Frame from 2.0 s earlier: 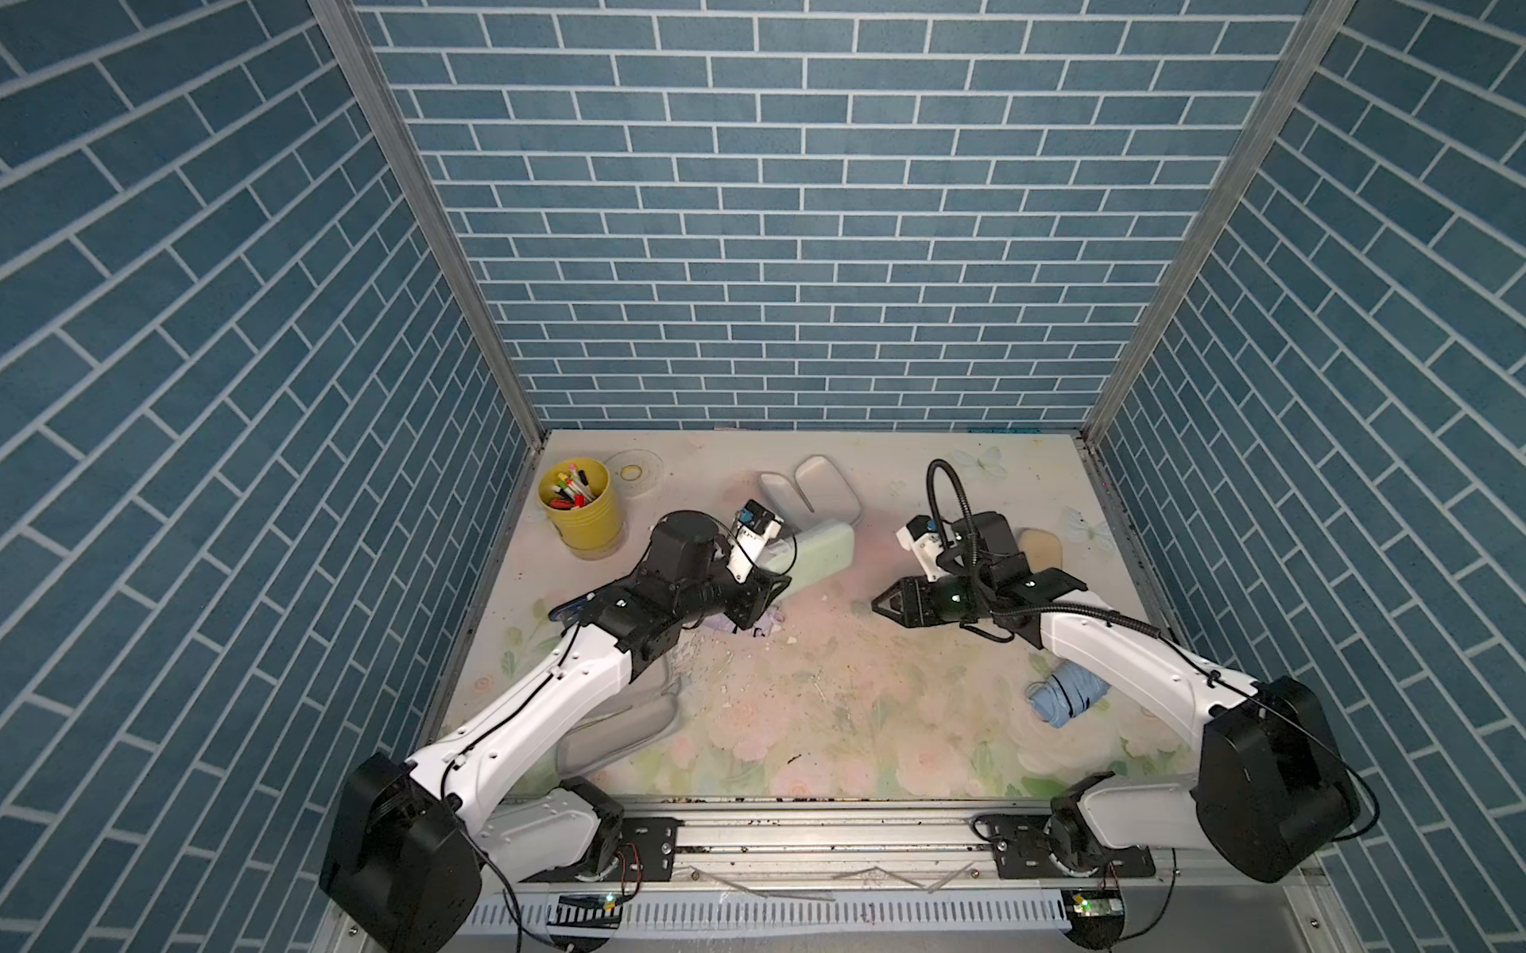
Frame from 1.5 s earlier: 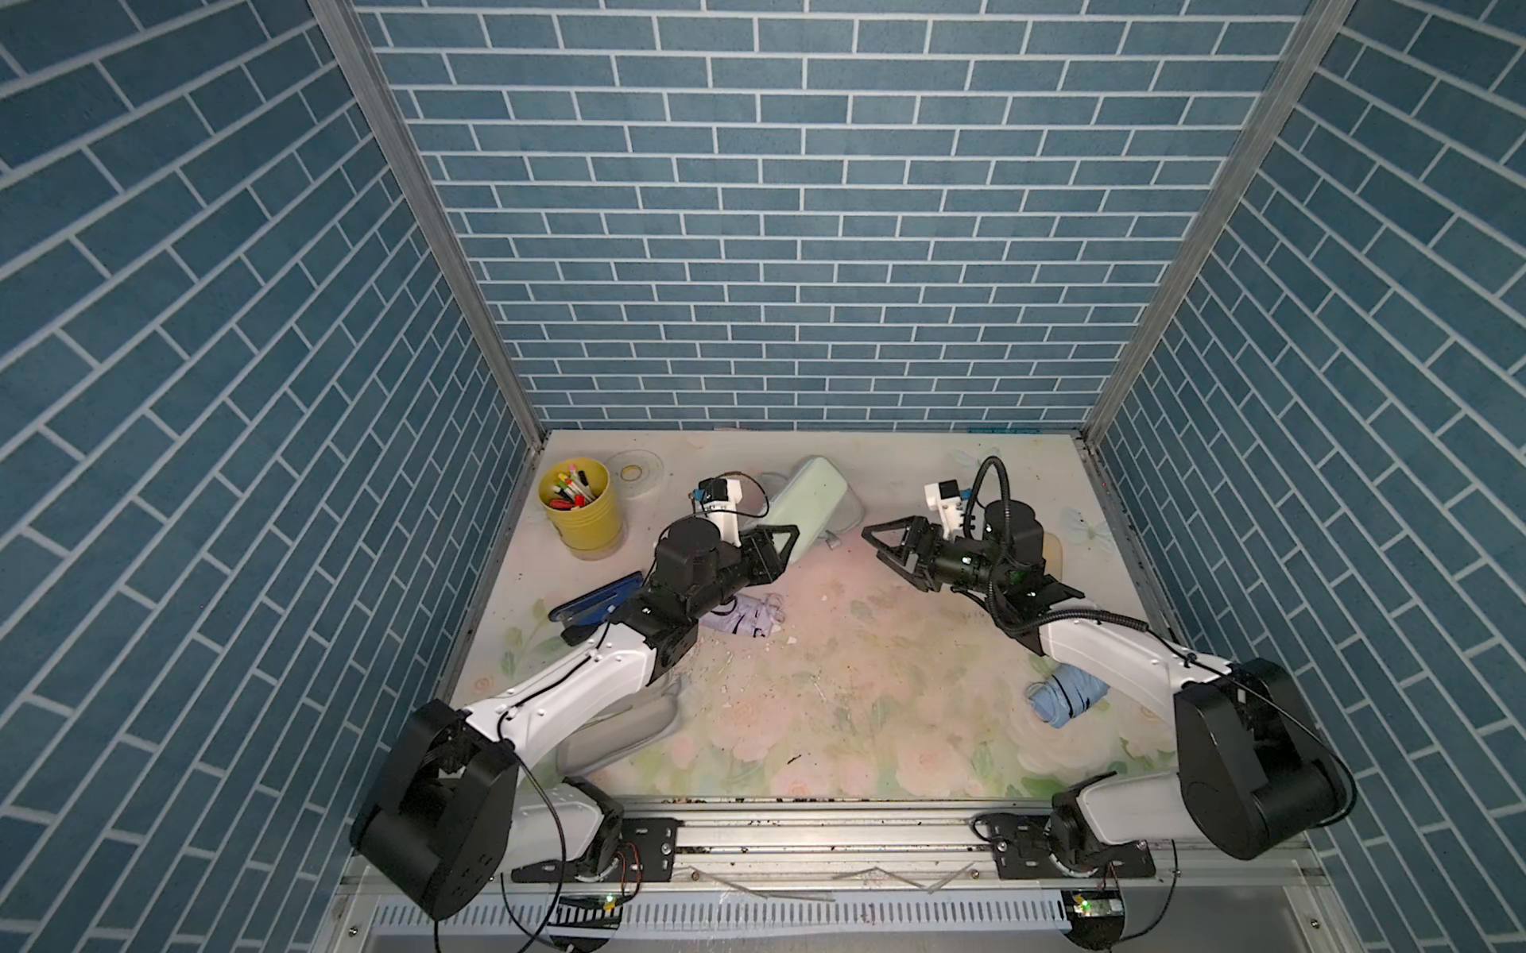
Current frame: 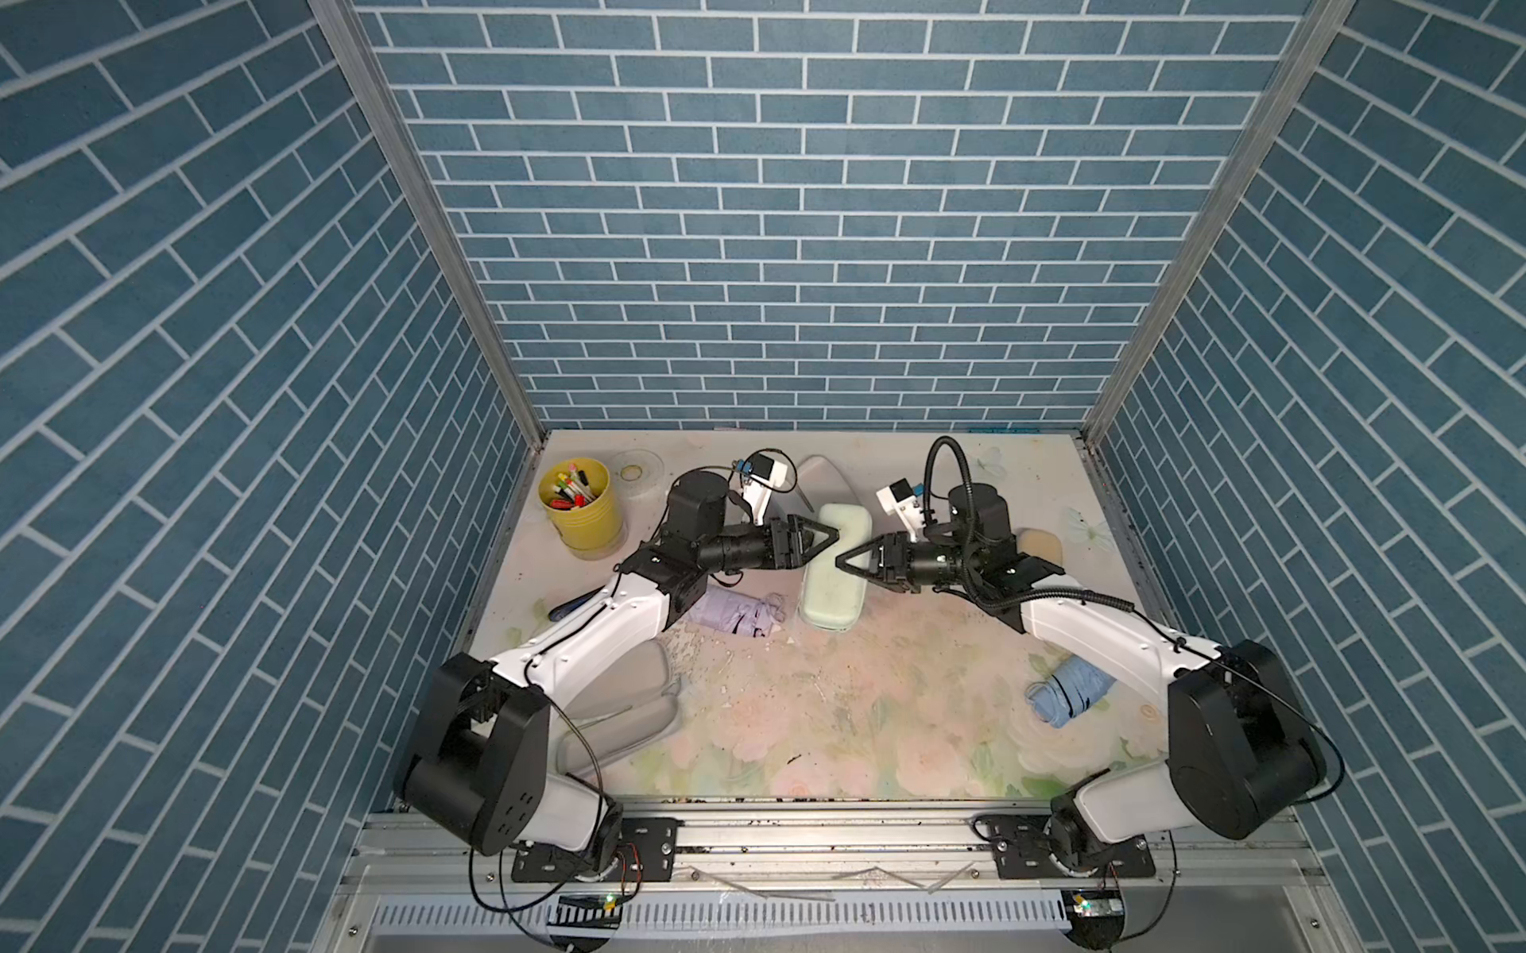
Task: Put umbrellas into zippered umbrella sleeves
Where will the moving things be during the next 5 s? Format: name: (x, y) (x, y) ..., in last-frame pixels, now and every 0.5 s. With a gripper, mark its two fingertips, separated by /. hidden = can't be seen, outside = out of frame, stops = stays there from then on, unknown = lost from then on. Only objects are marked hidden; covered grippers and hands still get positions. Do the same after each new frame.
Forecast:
pale green zippered umbrella sleeve: (837, 565) (825, 569) (820, 569) hidden hidden hidden hidden (794, 598) stops
robot's left gripper: (813, 537)/(837, 535) (821, 538)/(840, 535) (822, 535)/(833, 536) (811, 591)/(818, 613) (806, 611)/(807, 636) (801, 604)/(802, 628) (816, 594)/(815, 617) (820, 600)/(818, 622) (818, 600)/(815, 622) (817, 590)/(815, 611) (820, 584)/(819, 605)
robot's right gripper: (837, 561)/(842, 566) (824, 567)/(829, 570) (848, 568)/(856, 570) (870, 599)/(888, 576) (846, 605)/(857, 580) (867, 586)/(886, 568) (846, 607)/(861, 604) (836, 607)/(845, 607) (835, 612)/(839, 613) (854, 608)/(854, 608) (851, 600)/(861, 606)

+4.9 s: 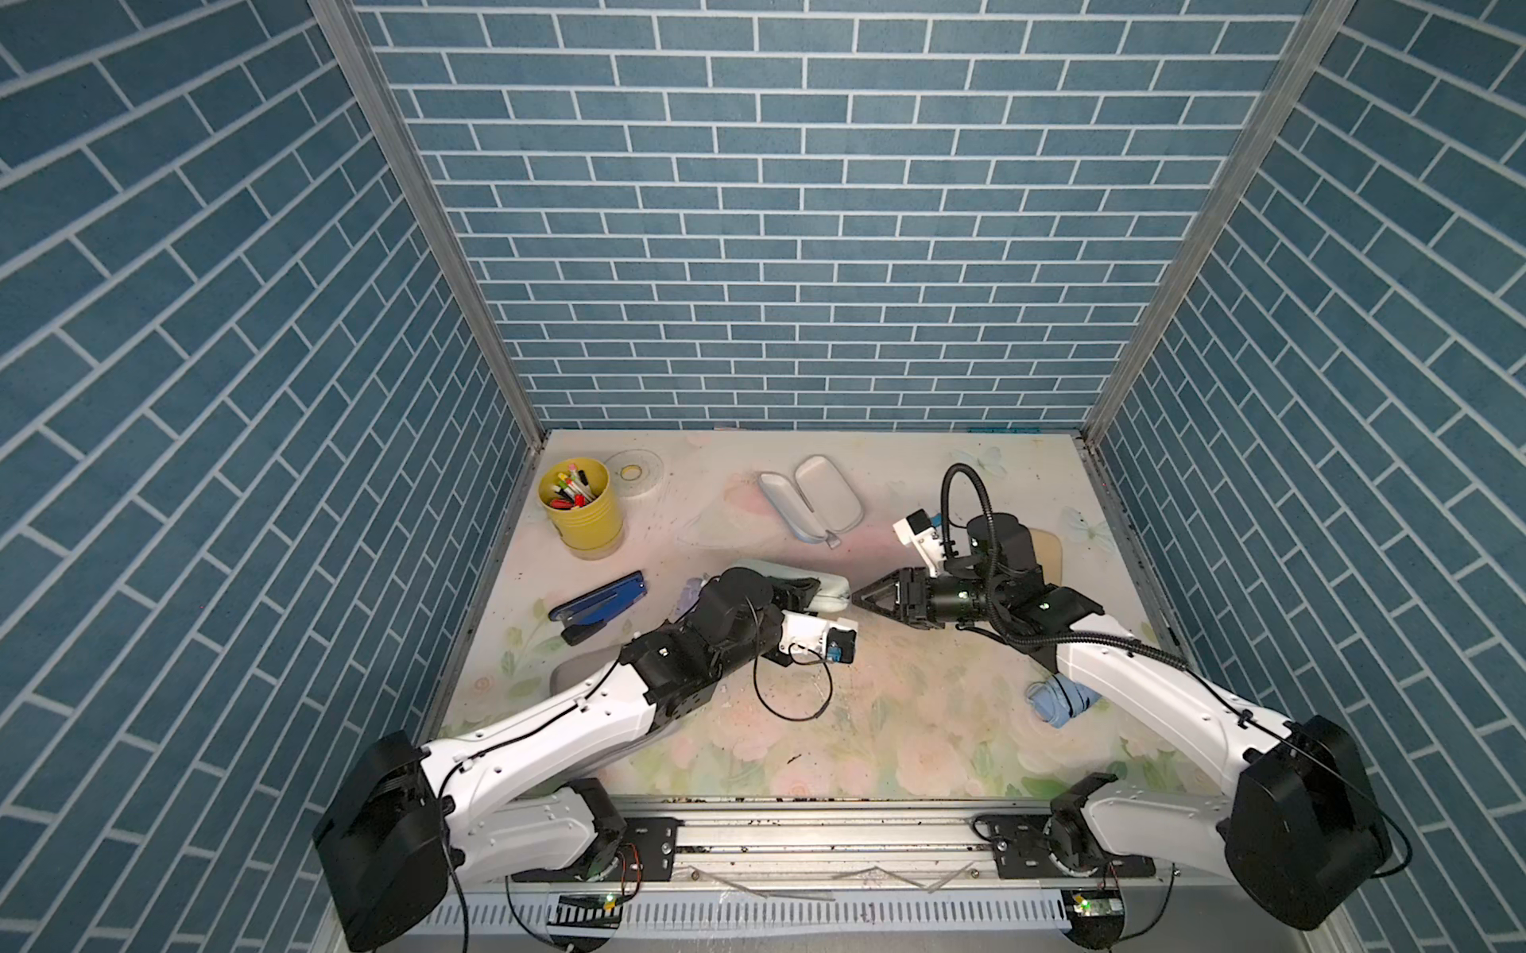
pale green zippered umbrella sleeve: (799, 588) (796, 588) (792, 593) (792, 596) (776, 573) (790, 586) (802, 595) (814, 546) (827, 497) (810, 495) (796, 488)
robot's left gripper: (819, 584)/(818, 606) (819, 584)/(819, 605) (813, 590)/(811, 611) (811, 593)/(810, 615) (801, 564)/(808, 586) (820, 562)/(826, 581) (826, 566)/(832, 582) (768, 498)/(792, 511) (770, 569)/(813, 550) (790, 523)/(816, 496) (792, 484)/(796, 475)
robot's right gripper: (853, 599)/(864, 604) (839, 596)/(849, 601) (831, 602)/(837, 604) (840, 603)/(840, 603) (860, 603)/(866, 604) (850, 561)/(866, 558) (826, 576)/(833, 572) (839, 530)/(842, 530) (874, 483)/(876, 491) (848, 492)/(848, 500) (837, 491)/(835, 506)

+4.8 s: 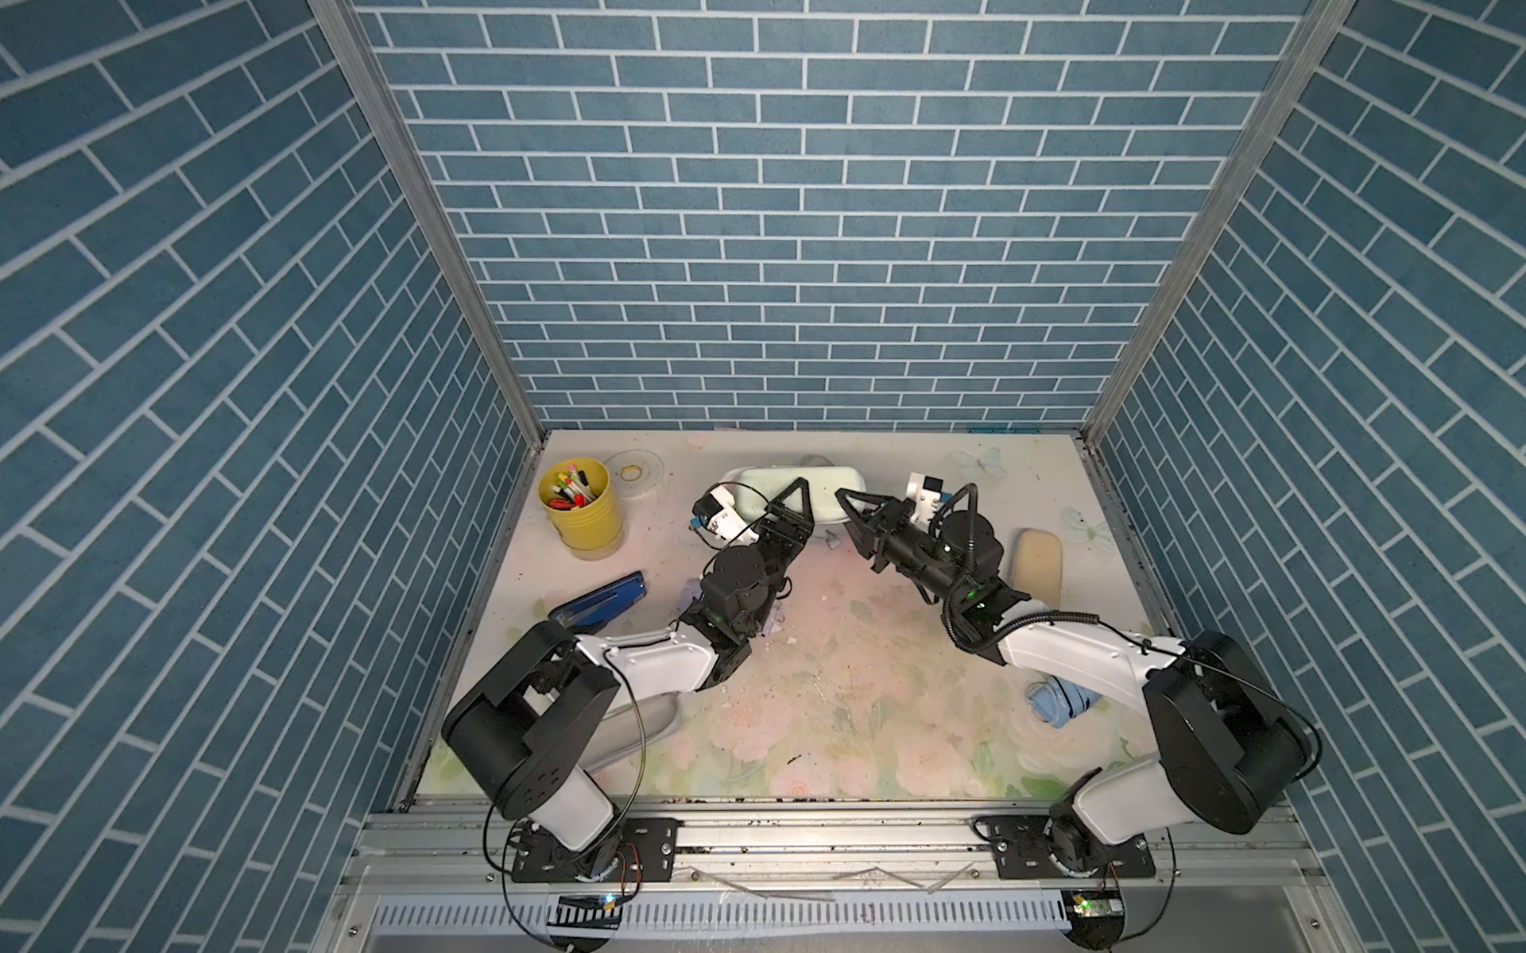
pale green zippered umbrella sleeve: (799, 496) (791, 477) (787, 466) (795, 484) (796, 492) (796, 494) (799, 494) (805, 491) (814, 496) (824, 500) (849, 514)
robot's left gripper: (787, 502)/(803, 481) (748, 464)/(755, 453) (783, 466)/(793, 460) (789, 485)/(800, 480) (792, 494)/(803, 489) (788, 492)/(800, 487) (794, 496)/(810, 492) (799, 490)/(815, 485) (798, 485)/(808, 477) (813, 497)/(827, 483) (767, 509)/(791, 497)
robot's right gripper: (837, 494)/(836, 503) (864, 507)/(875, 522) (842, 576)/(857, 562) (845, 549)/(858, 537) (836, 550)/(843, 543) (831, 558)/(831, 558) (811, 571)/(811, 571) (806, 552)/(807, 552) (841, 513)/(860, 525) (842, 489)/(843, 495) (868, 508)/(870, 515)

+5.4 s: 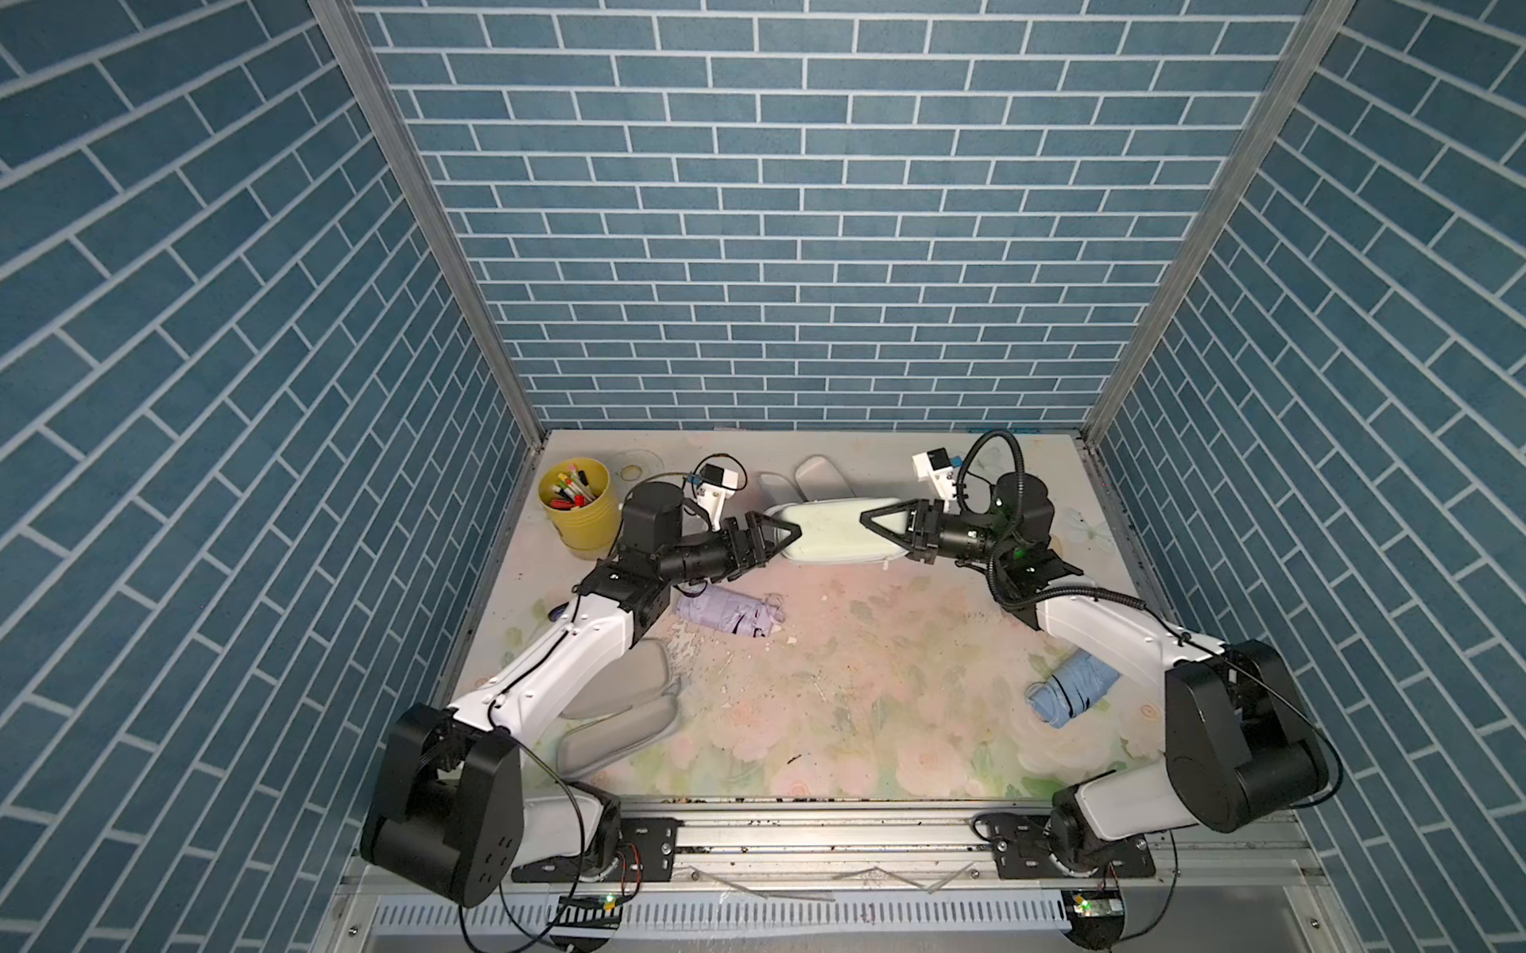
pale green zippered umbrella sleeve: (839, 531) (823, 523) (812, 517) (819, 519) (823, 519) (815, 515) (822, 514) (830, 517) (826, 517) stops
robot's left gripper: (776, 546)/(799, 532) (801, 521)/(808, 515) (778, 519)/(787, 510) (788, 522)/(797, 514) (789, 519)/(798, 511) (785, 514)/(795, 506) (794, 507)/(810, 507) (797, 509)/(814, 511) (795, 510)/(813, 512) (795, 502)/(813, 504) (790, 496)/(809, 499)
robot's right gripper: (861, 518)/(862, 524) (856, 516)/(857, 528) (868, 576)/(885, 571) (857, 546)/(871, 541) (854, 543)/(855, 543) (843, 546)/(850, 542) (861, 557)/(884, 545) (862, 537)/(880, 529) (864, 534)/(868, 532) (826, 565)/(826, 565) (886, 549)/(911, 536)

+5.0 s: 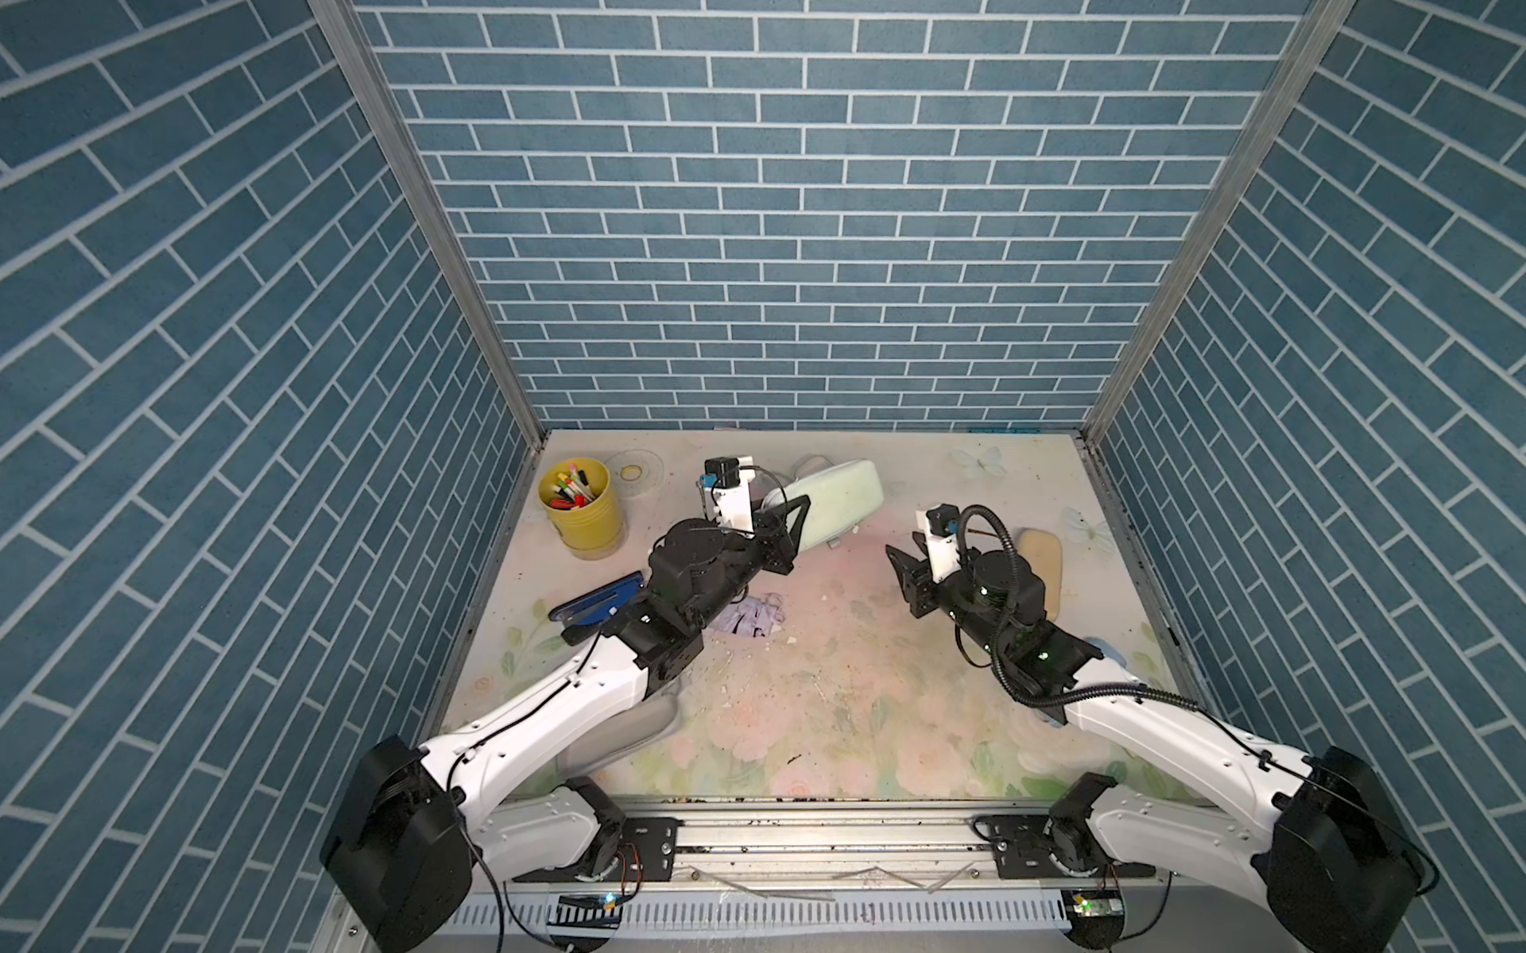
pale green zippered umbrella sleeve: (825, 505) (832, 507) (835, 510) (836, 508) (844, 516) (824, 508) (819, 510) (825, 520) (814, 555) (804, 557) (795, 542)
robot's left gripper: (790, 497)/(808, 500) (796, 499)/(815, 502) (800, 500)/(818, 503) (802, 497)/(820, 501) (811, 503)/(829, 506) (778, 512)/(794, 509) (791, 523)/(802, 516) (770, 513)/(798, 498) (806, 540)/(829, 534) (805, 516)/(813, 511) (800, 504)/(808, 500)
robot's right gripper: (887, 549)/(910, 537) (861, 544)/(888, 528) (854, 536)/(871, 524) (857, 531)/(858, 530) (810, 566)/(810, 566) (802, 564)/(833, 548) (834, 508)/(845, 522) (833, 510)/(837, 514) (814, 559)/(818, 560) (839, 582)/(849, 578) (833, 611)/(850, 593)

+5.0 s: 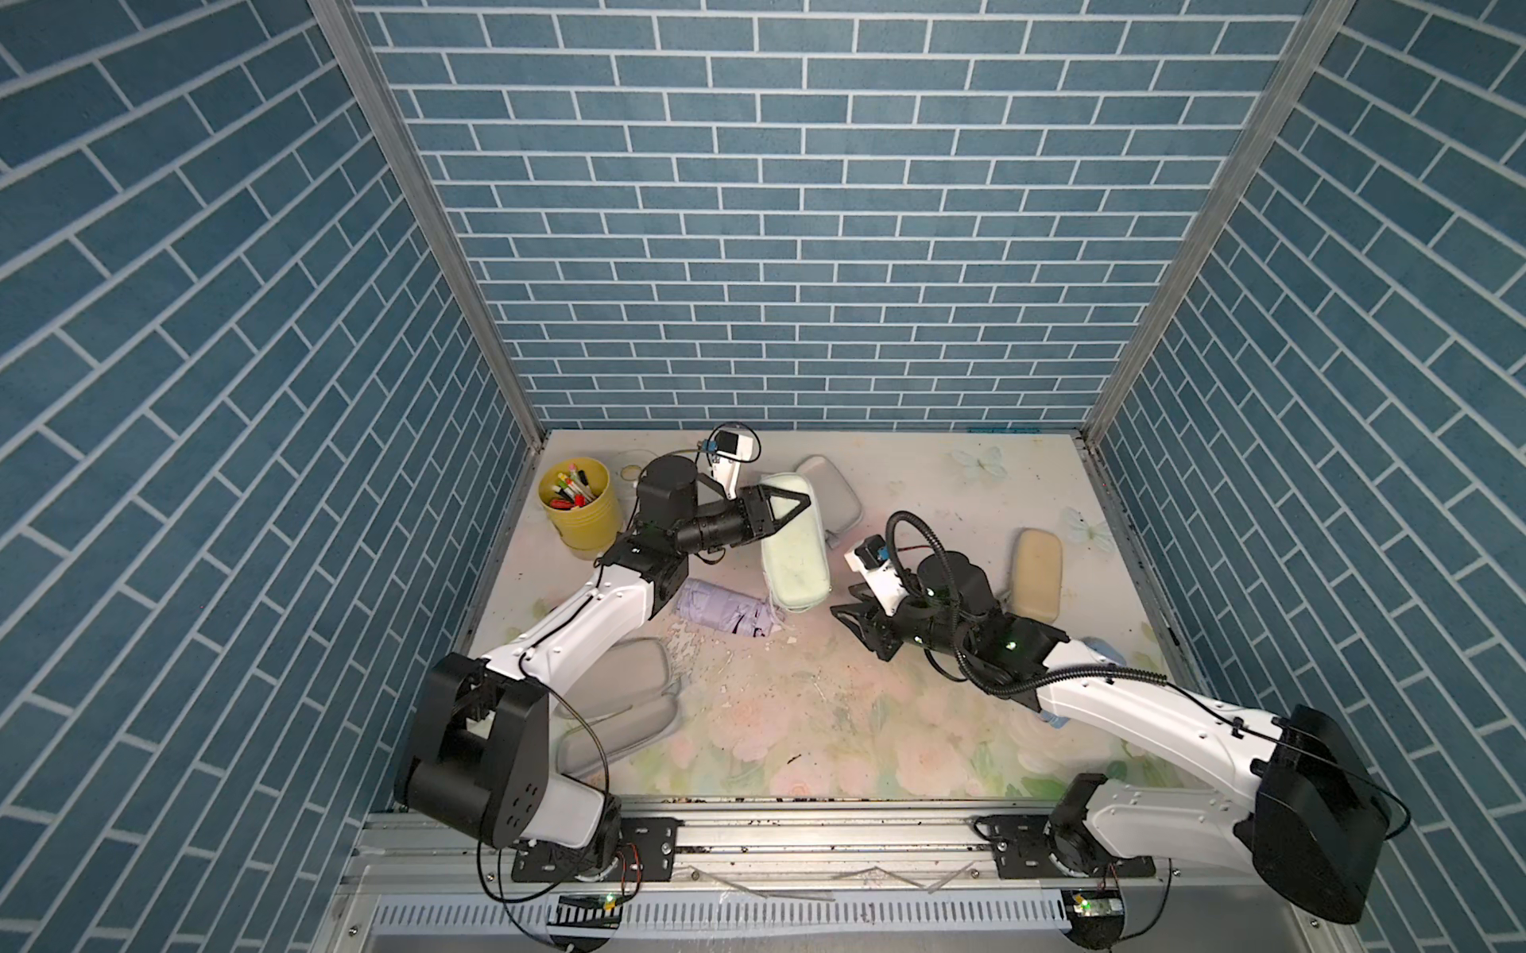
robot's right gripper: (832, 610)/(848, 593) (823, 597)/(833, 586) (827, 592)/(828, 592) (814, 617)/(814, 617) (794, 629)/(794, 629) (790, 634)/(791, 634) (811, 620)/(811, 620) (825, 609)/(825, 609) (812, 624)/(812, 624) (787, 631)/(787, 631) (814, 620)/(814, 620)

